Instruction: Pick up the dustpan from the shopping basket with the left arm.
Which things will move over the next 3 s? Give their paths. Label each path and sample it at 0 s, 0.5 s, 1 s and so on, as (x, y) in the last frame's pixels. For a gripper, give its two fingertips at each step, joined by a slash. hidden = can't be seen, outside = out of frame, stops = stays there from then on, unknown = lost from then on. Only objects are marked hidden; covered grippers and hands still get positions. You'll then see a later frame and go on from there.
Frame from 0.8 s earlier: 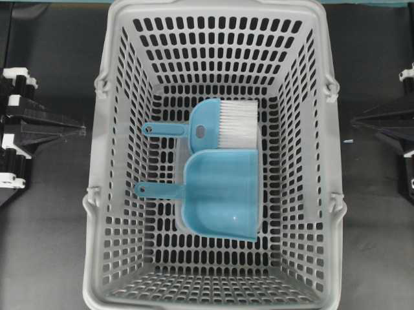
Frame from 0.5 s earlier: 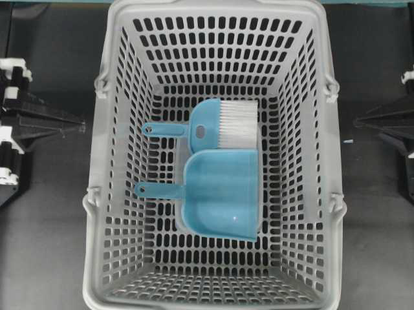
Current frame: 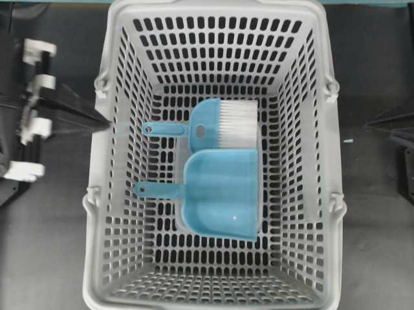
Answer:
blue dustpan: (210, 193) (210, 193) (210, 193) (217, 189) (229, 182) (241, 174) (221, 160)
left gripper: (110, 122)/(109, 127) (131, 142)/(128, 161) (151, 161)/(147, 195) (160, 166)/(155, 200) (161, 162)/(157, 186) (162, 157)/(159, 172) (142, 142)/(139, 157)
right gripper: (365, 123)/(365, 129) (367, 115)/(370, 136) (369, 107)/(375, 144) (371, 103)/(378, 147) (374, 104)/(380, 147) stops

